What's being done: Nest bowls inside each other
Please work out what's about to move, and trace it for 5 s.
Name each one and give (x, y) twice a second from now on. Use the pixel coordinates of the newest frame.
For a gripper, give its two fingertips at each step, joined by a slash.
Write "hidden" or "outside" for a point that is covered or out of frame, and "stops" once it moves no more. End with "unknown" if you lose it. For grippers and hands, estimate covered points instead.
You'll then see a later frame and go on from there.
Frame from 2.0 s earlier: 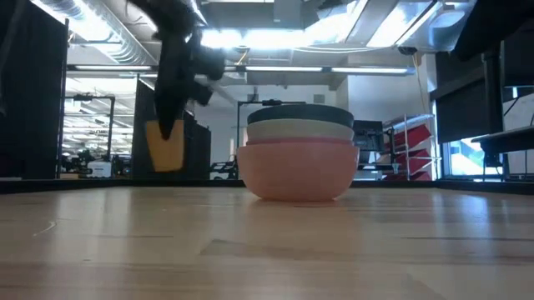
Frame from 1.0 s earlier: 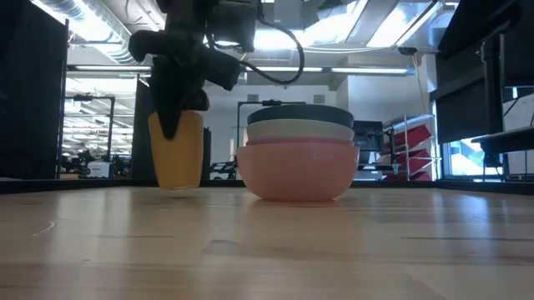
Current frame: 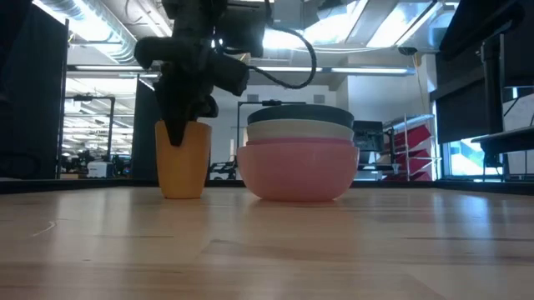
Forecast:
coral red cup: hidden hidden hidden hidden hidden (345, 12) (272, 25) (210, 63) (199, 83) (196, 88) (193, 112)
robot's left gripper: (177, 143)/(174, 141) (170, 89)/(165, 83) (208, 46)/(205, 40) (215, 35)/(212, 28) (206, 37)/(203, 30) (191, 29)/(188, 22) outside outside stops
robot's right gripper: (440, 51)/(443, 59) outside/(469, 12) outside outside outside outside (271, 14)/(271, 14) (218, 64)/(218, 64) (215, 79)/(215, 79) (212, 82)/(212, 82) (213, 89)/(214, 90)

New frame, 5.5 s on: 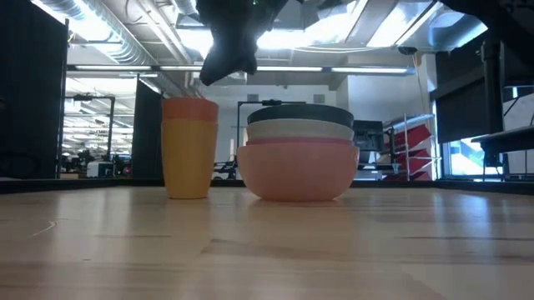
robot's left gripper: outside outside outside outside outside outside outside (124, 9)/(124, 9) (124, 9)/(124, 9) (124, 9)/(124, 9) (125, 13)/(125, 13)
robot's right gripper: (204, 79)/(206, 83) outside outside outside outside outside outside (369, 11)/(369, 11) (390, 19)/(390, 19) (410, 30)/(410, 30) (412, 77)/(412, 77)

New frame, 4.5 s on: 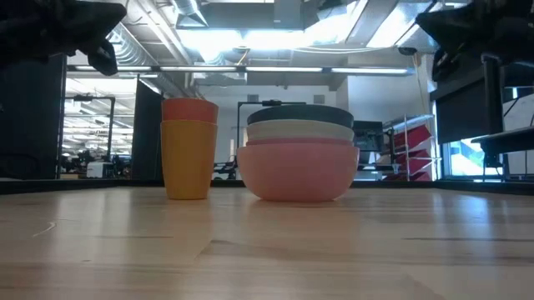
robot's left gripper: (124, 9)/(124, 9) (125, 13)/(125, 13) (127, 26)/(127, 26) (129, 61)/(129, 61) stops
robot's right gripper: (410, 30)/(410, 30) (412, 77)/(412, 77) stops

